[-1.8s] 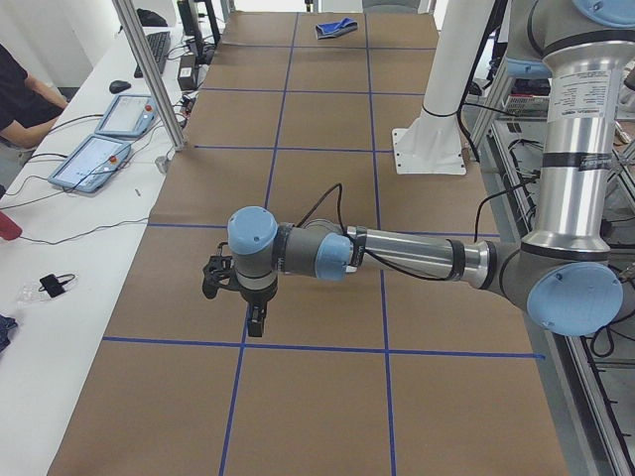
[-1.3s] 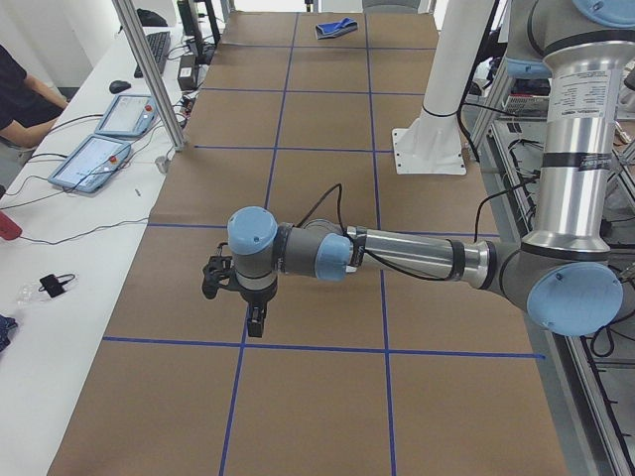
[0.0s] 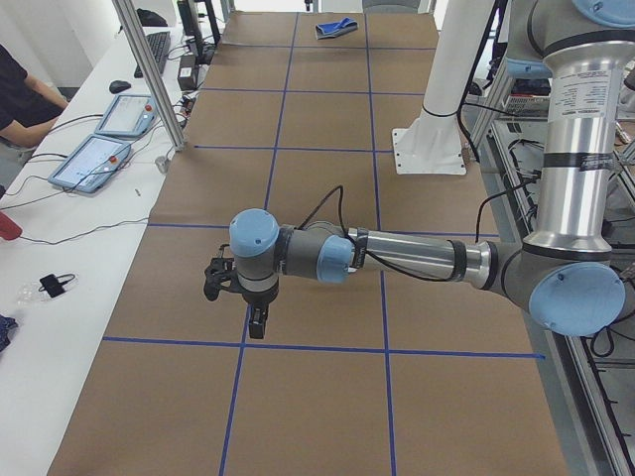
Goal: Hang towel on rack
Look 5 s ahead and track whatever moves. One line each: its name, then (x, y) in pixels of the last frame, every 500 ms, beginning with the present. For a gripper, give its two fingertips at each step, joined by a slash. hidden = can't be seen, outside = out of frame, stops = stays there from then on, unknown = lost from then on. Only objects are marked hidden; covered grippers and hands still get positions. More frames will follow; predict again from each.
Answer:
blue and gray towel: (335, 28) (335, 28) (335, 28) (335, 28) (335, 28) (335, 28) (335, 28) (335, 28) (327, 30) (309, 33) (292, 36)
robot's left gripper: (259, 331)/(265, 297) (257, 327)/(264, 292) (253, 326)/(259, 292) (253, 326)/(258, 292) (253, 325)/(257, 291) stops
robot's right gripper: (309, 14)/(311, 6) (307, 12)/(308, 4) (311, 20)/(311, 11) (316, 29)/(315, 21) (320, 32)/(319, 25) (321, 33)/(319, 26) (321, 34)/(320, 26) (323, 34)/(321, 29) (315, 29)/(315, 29) (295, 10)/(295, 10) (276, 1)/(276, 0)

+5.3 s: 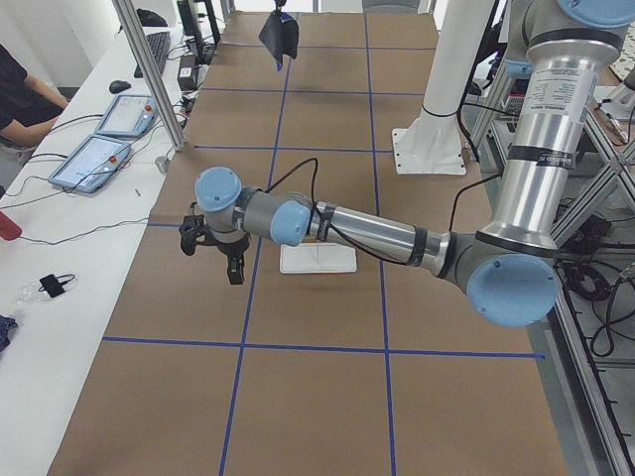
blue and gray towel: (280, 38) (287, 55) (295, 73) (303, 91) (304, 92) (304, 91) (301, 94) (290, 101) (291, 127) (296, 162) (302, 197)
robot's left gripper: (241, 281)/(242, 249) (252, 186)/(249, 162) (274, 140)/(269, 119) (293, 108)/(286, 87) (298, 92)/(291, 71) (298, 90)/(291, 71) (296, 84)/(296, 83) (289, 79)/(289, 79) (291, 96)/(291, 95) (290, 126)/(290, 125) (296, 175)/(296, 174)
robot's right gripper: (279, 18)/(279, 18) (299, 47)/(299, 46) (306, 62)/(305, 62) (305, 68)/(304, 67) (306, 70)/(305, 69) (306, 69)/(306, 69) (306, 70)/(306, 69) (307, 66)/(300, 59) (301, 52)/(291, 38) (292, 34)/(283, 23) (292, 27)/(284, 16)

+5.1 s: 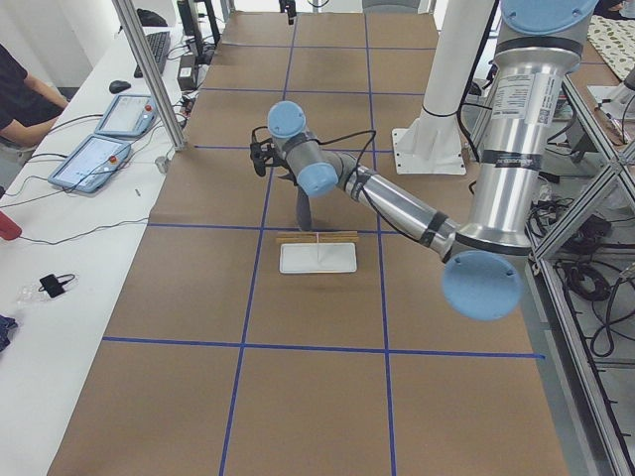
blue and gray towel: (303, 201) (310, 221) (316, 235) (318, 238) (320, 241) stops
robot's left gripper: (298, 182)/(298, 181) (313, 229)/(313, 228) (315, 248)/(315, 248) (315, 261)/(315, 260) (309, 282)/(309, 256) (289, 308)/(288, 276) (275, 319)/(276, 286) (271, 332)/(274, 299) (254, 346)/(261, 311) (254, 355)/(262, 319) (251, 365)/(260, 328)
robot's right gripper: (293, 27)/(285, 16) (295, 25)/(287, 14) (296, 25)/(288, 14) (296, 25)/(288, 14) (298, 23)/(290, 13) (304, 14)/(298, 4) (312, 8)/outside (315, 12)/(312, 4) (311, 9)/(311, 2) stops

